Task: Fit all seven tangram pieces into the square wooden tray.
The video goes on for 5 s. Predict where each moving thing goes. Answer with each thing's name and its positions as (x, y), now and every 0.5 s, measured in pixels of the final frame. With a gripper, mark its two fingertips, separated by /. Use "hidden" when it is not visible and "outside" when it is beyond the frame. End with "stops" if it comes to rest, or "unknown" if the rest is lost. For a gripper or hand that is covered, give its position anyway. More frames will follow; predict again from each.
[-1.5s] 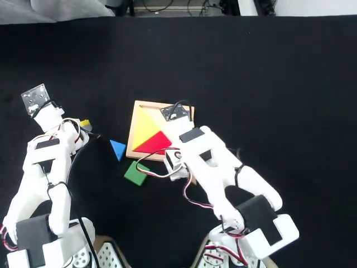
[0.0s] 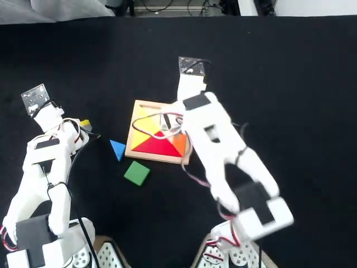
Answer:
right gripper: (179, 128)/(192, 128) (170, 129)/(183, 130) (162, 131)/(175, 132) (160, 132)/(173, 132) (162, 131)/(175, 131) (161, 129)/(176, 129) (161, 122)/(173, 121) (162, 125)/(173, 123) (161, 123)/(172, 121) (161, 125)/(172, 122) (159, 133)/(172, 128)

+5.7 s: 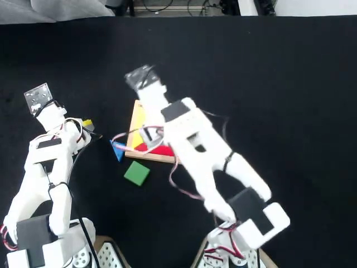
green square: (137, 173) hidden hidden hidden (139, 170) (147, 159) hidden hidden hidden (162, 118) (162, 119)
right gripper: (156, 144)/(171, 136) (143, 171)/(157, 158) (134, 186)/(149, 170) (131, 183)/(146, 167) (132, 176)/(146, 163) (145, 156)/(160, 144) (164, 119)/(180, 111) (161, 120)/(177, 112) (157, 121)/(173, 113) (154, 122)/(171, 113) (154, 116)/(172, 107)

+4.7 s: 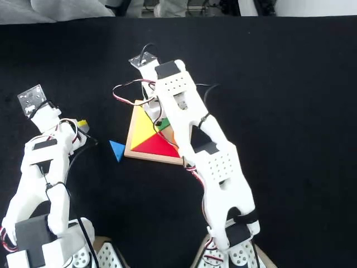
square wooden tray: (161, 132) (161, 132) (161, 132) (161, 135) (163, 142) (163, 145) stops
small tan triangle: (169, 132) (169, 132) (169, 132) (169, 136) (170, 141) hidden (171, 146) stops
green square: (162, 119) (162, 119) (162, 119) (163, 123) (164, 130) (163, 133) stops
large yellow triangle: (144, 129) (144, 129) (144, 129) (144, 132) (145, 139) (146, 144) stops
large red triangle: (158, 146) (158, 146) (158, 146) (158, 149) (160, 157) (162, 160) stops
orange parallelogram: (179, 140) (179, 140) (179, 140) (180, 143) (181, 150) stops
purple triangle: hidden hidden hidden (181, 121) (181, 128) stops
left gripper: (67, 141)/(85, 131) (67, 141)/(85, 131) (67, 141)/(85, 131) (67, 141)/(85, 131) (67, 141)/(85, 131) (69, 141)/(88, 131) (75, 140)/(95, 132) (86, 142)/(108, 133) (96, 144)/(121, 135) (103, 147)/(129, 138) (104, 150)/(129, 140)
right gripper: (153, 123)/(171, 113) (155, 112)/(172, 103) (153, 111)/(171, 102) (150, 119)/(165, 110) (148, 126)/(163, 116) (154, 122)/(169, 112) (171, 106)/(186, 97) (193, 111)/(208, 107) (216, 116)/(231, 116) (230, 119)/(244, 122) (230, 119)/(244, 122)

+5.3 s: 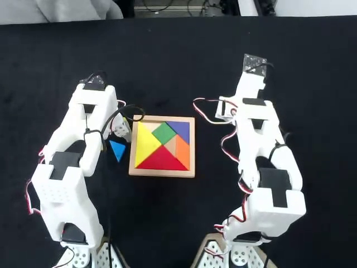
small blue triangle: (118, 150) (118, 150) (120, 150) (120, 151) (114, 160) (114, 160) (113, 161) (113, 161) (110, 160) hidden hidden
left gripper: (105, 151)/(130, 142) (107, 152)/(131, 143) (113, 153)/(130, 146) (112, 151)/(129, 145) (106, 162)/(125, 161) (102, 159)/(124, 165) (102, 161)/(122, 170) (102, 160)/(123, 169) (103, 158)/(121, 167) (112, 135)/(125, 143) (124, 119)/(134, 129)
right gripper: (230, 119)/(244, 122) (230, 119)/(244, 122) (230, 119)/(244, 122) (230, 119)/(244, 122) (230, 119)/(244, 122) (230, 119)/(244, 122) (230, 119)/(244, 122) (230, 119)/(244, 122) (230, 119)/(244, 122) (232, 119)/(247, 123) (237, 119)/(252, 123)

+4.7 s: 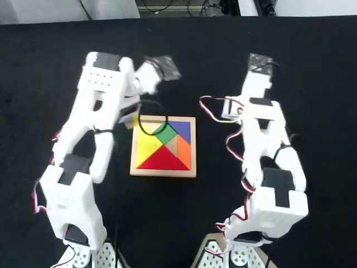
left gripper: (117, 119)/(129, 128) (128, 119)/(137, 130) (140, 118)/(145, 131) (151, 118)/(153, 132) (146, 116)/(150, 130) (154, 123)/(156, 137) (152, 124)/(155, 138) (152, 123)/(155, 140) (141, 115)/(146, 130) (114, 97)/(123, 105) (87, 78)/(99, 79)
right gripper: (234, 119)/(249, 123) (239, 119)/(254, 124) (245, 119)/(259, 124) (250, 119)/(264, 125) (250, 119)/(264, 125) (250, 119)/(264, 125) (250, 119)/(264, 125) (250, 119)/(264, 125) (249, 119)/(263, 125) (245, 119)/(260, 124) (242, 118)/(257, 123)

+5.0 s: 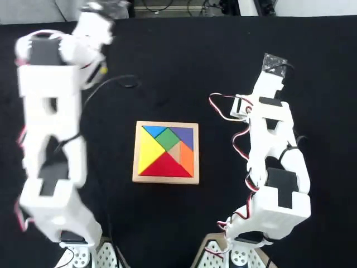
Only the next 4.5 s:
left gripper: (87, 78)/(99, 79) (54, 115)/(71, 116) (39, 142)/(56, 141) (65, 144)/(81, 141) (72, 148)/(88, 144) (62, 124)/(79, 121) (54, 116)/(69, 112) (60, 118)/(75, 115) (62, 117)/(77, 114) (68, 129)/(83, 127)
right gripper: (242, 118)/(257, 123) (235, 122)/(249, 125) (216, 131)/(230, 131) (207, 131)/(220, 130) (203, 129)/(215, 127) (201, 131)/(214, 129) (199, 132)/(212, 130) (200, 126)/(213, 124) (216, 93)/(229, 92) (235, 108)/(245, 108)

